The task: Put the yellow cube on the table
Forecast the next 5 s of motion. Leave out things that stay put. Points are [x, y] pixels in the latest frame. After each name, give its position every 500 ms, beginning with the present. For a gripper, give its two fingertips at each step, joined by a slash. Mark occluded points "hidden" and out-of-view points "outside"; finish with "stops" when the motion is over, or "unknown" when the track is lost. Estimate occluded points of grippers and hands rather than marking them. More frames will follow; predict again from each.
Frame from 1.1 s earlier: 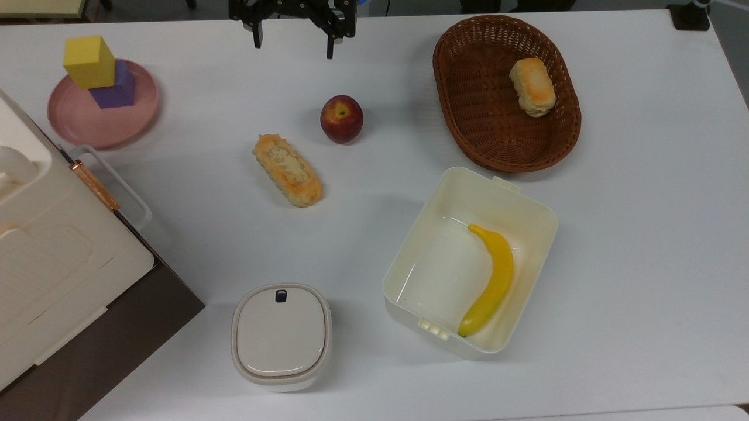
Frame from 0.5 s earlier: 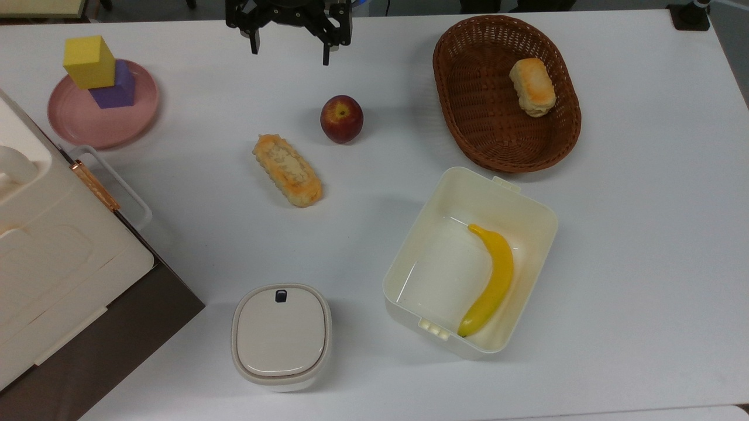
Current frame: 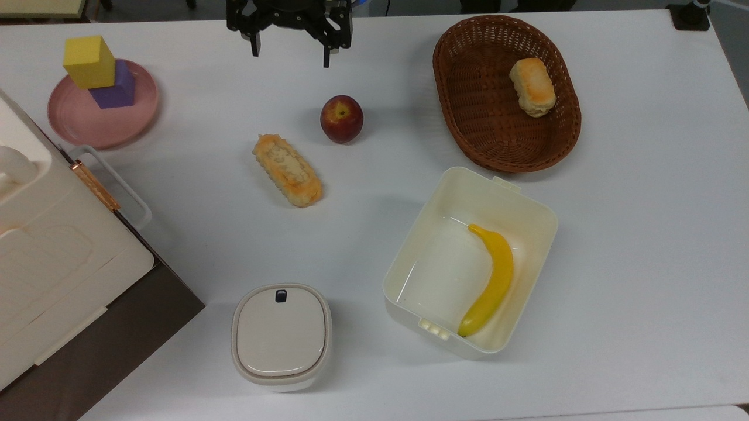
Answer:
black robot gripper: [255, 55]/[326, 67] [260, 62]/[330, 73] [266, 70]/[335, 80] [267, 73]/[335, 79] [265, 74]/[333, 78] [176, 47]/[244, 51] [65, 9]/[130, 14] [49, 16]/[109, 16] [57, 50]/[114, 50] [59, 54]/[115, 53] [63, 59]/[114, 59]

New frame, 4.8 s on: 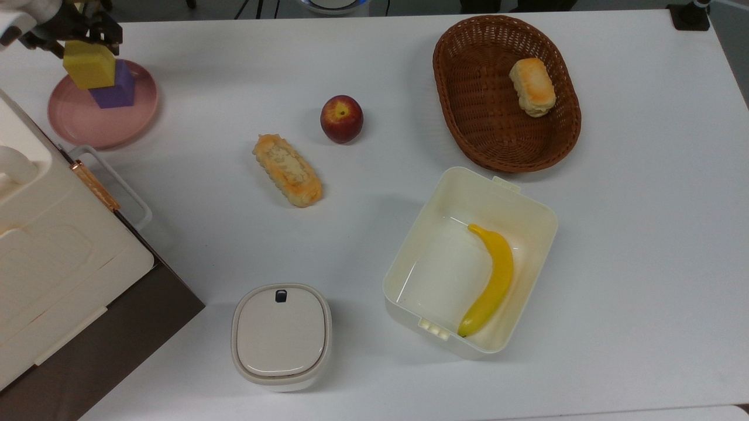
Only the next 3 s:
yellow cube: [89, 62] [91, 62] [114, 62] [162, 96] [186, 106] [198, 110] [198, 110]
black robot gripper: [61, 56]/[116, 54] [65, 64]/[113, 66] [88, 65]/[137, 65] [137, 93]/[196, 92] [204, 89]/[267, 93] [238, 68]/[305, 77] [235, 46]/[307, 58]

